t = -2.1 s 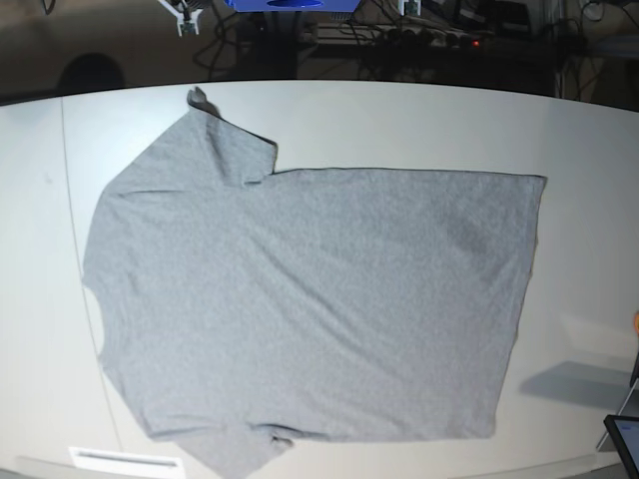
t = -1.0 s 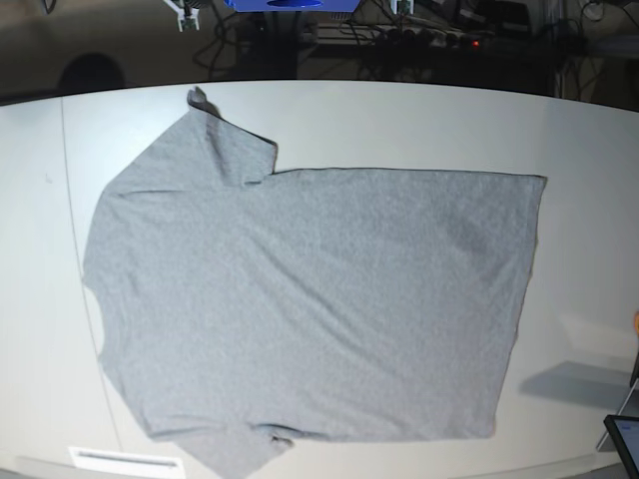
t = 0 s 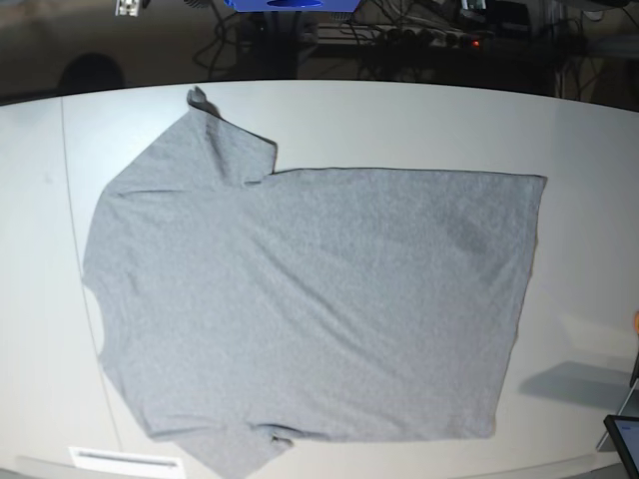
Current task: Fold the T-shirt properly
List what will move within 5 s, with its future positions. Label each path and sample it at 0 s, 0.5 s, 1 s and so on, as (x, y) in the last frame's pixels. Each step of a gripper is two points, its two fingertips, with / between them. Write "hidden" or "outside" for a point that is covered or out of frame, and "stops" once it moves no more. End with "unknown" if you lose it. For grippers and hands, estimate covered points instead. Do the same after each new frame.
robot's left gripper: outside (496, 33)/(495, 33) (540, 88)/(540, 88) (580, 132)/(579, 132) (557, 156)/(557, 156) (549, 145)/(548, 145) (549, 144)/(549, 144) (549, 137)/(548, 137) (556, 134)/(538, 136) (562, 160)/(538, 168) (538, 162)/(518, 172)
robot's right gripper: (141, 4)/(139, 4) (114, 32)/(111, 32) (200, 64)/(197, 65) (274, 97)/(255, 102) (177, 125)/(153, 123) (212, 114)/(169, 113) (216, 106)/(176, 105) (198, 103)/(197, 103) stops

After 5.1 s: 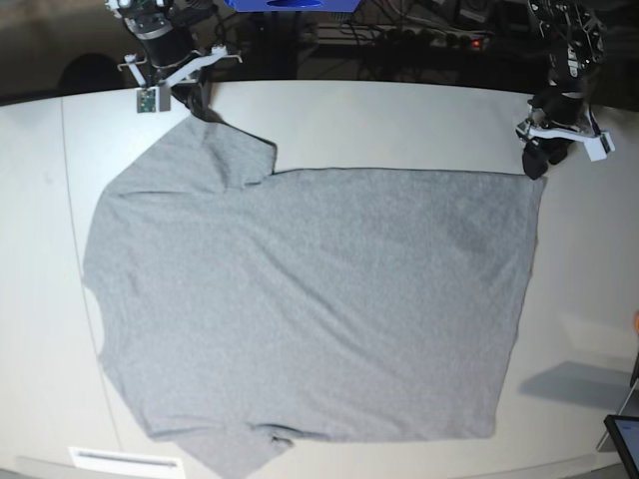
grey T-shirt: (297, 293) (297, 293) (297, 293) (297, 294) (297, 295) (297, 294) (299, 297) (302, 301) (306, 304) (305, 312) (305, 321)
robot's left gripper: (543, 160)/(525, 172) (550, 167)/(532, 180) (545, 183)/(526, 196) (526, 194)/(507, 205) (513, 194)/(512, 195) (513, 197)/(512, 198) (519, 203)/(517, 203) (543, 208)/(541, 209) (541, 206)/(539, 206) (535, 222)/(533, 223) (526, 231)/(525, 232)
robot's right gripper: (199, 108)/(198, 108) (200, 108)/(198, 108) (200, 109)/(198, 109) (202, 117)/(200, 117) (201, 118)/(200, 118) (195, 127)/(193, 127) (170, 153)/(168, 153) (166, 198)/(164, 198) (166, 240)/(165, 240) (166, 264)/(164, 264) (164, 294)/(162, 294)

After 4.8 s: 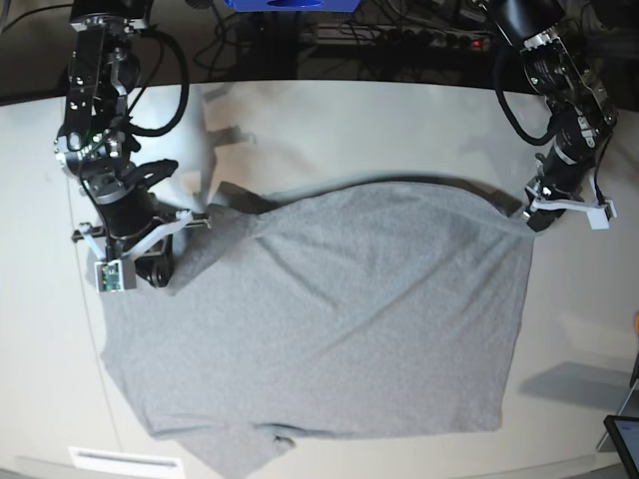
grey T-shirt: (305, 317) (304, 326) (303, 332) stops
robot's left gripper: (528, 226)/(527, 227) (543, 238)/(542, 239) (541, 257)/(540, 258) (533, 245)/(532, 246) (548, 254)/(538, 270) (578, 236)/(561, 252) (578, 199)/(560, 214) (583, 259)/(583, 259) (545, 265)/(538, 267) (530, 276)/(517, 279) (504, 265)/(490, 266)
robot's right gripper: (165, 283)/(163, 283) (164, 301)/(163, 301) (167, 307)/(166, 307) (169, 305)/(167, 304) (181, 305)/(154, 304) (154, 284)/(122, 282) (131, 239)/(104, 223) (153, 274)/(151, 274) (201, 248)/(173, 262) (206, 256)/(175, 271) (205, 260)/(174, 273)

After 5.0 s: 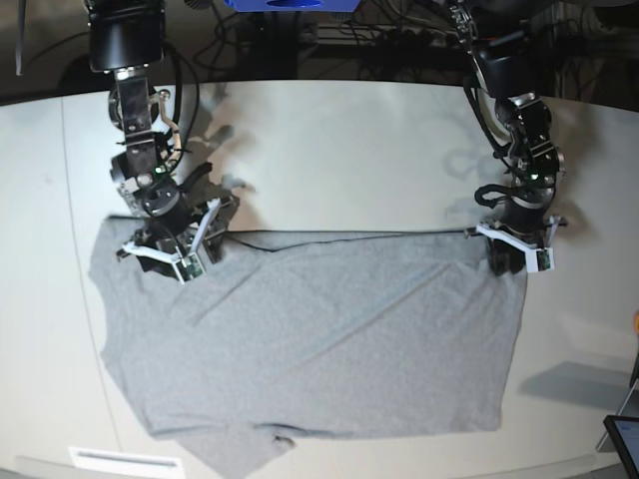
grey T-shirt: (303, 333) (294, 332) (293, 324) (292, 314) (292, 309) stops
robot's left gripper: (504, 265)/(490, 266) (499, 261)/(486, 262) (499, 244)/(485, 245) (499, 228)/(485, 228) (505, 226)/(491, 225) (506, 228)/(492, 228) (582, 238)/(566, 239) (566, 182)/(551, 182) (560, 164)/(545, 164) (568, 159)/(553, 159) (568, 159)/(553, 159)
robot's right gripper: (205, 260)/(174, 273) (176, 251)/(144, 260) (175, 240)/(143, 248) (171, 216)/(139, 225) (160, 211)/(126, 218) (181, 248)/(145, 258) (194, 208)/(157, 217) (226, 175)/(190, 186) (226, 189)/(190, 200) (197, 195)/(176, 200) (203, 195)/(188, 198)

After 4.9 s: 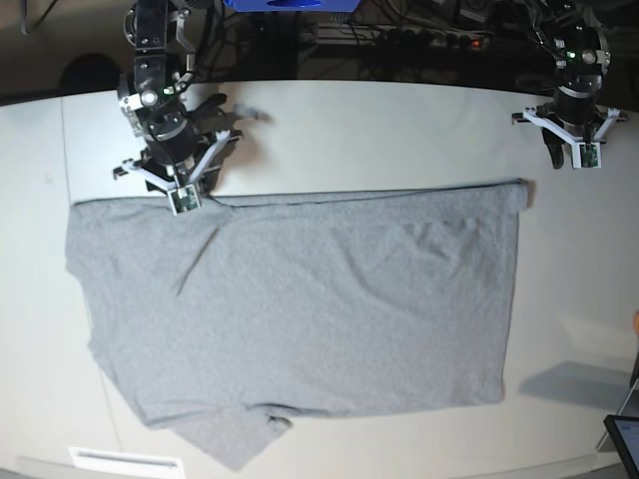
robot's right gripper: (201, 193)/(182, 198) (198, 200)/(198, 200) (192, 208)/(191, 208) (193, 198)/(175, 202) (200, 199)/(173, 205) (206, 192)/(180, 198) (195, 194)/(191, 195) (193, 203)/(192, 203) (191, 226)/(190, 226) (208, 205)/(177, 213) (213, 197)/(186, 204)

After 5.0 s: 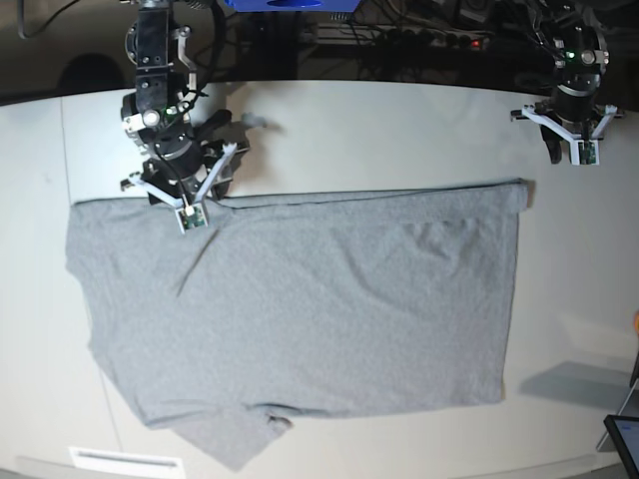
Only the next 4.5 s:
robot's left gripper: (565, 154)/(551, 154) (565, 154)/(551, 155) (565, 154)/(551, 155) (565, 154)/(550, 154) (565, 152)/(550, 152) (565, 151)/(550, 152) (558, 183)/(530, 187) (532, 168)/(504, 178) (530, 177)/(503, 188) (524, 184)/(499, 196)
robot's right gripper: (213, 197)/(186, 204) (201, 202)/(198, 203) (193, 233)/(190, 233) (229, 254)/(227, 255) (231, 255)/(224, 257) (228, 283)/(194, 294) (217, 242)/(184, 251) (217, 236)/(183, 246) (217, 227)/(184, 237) (217, 224)/(184, 234)

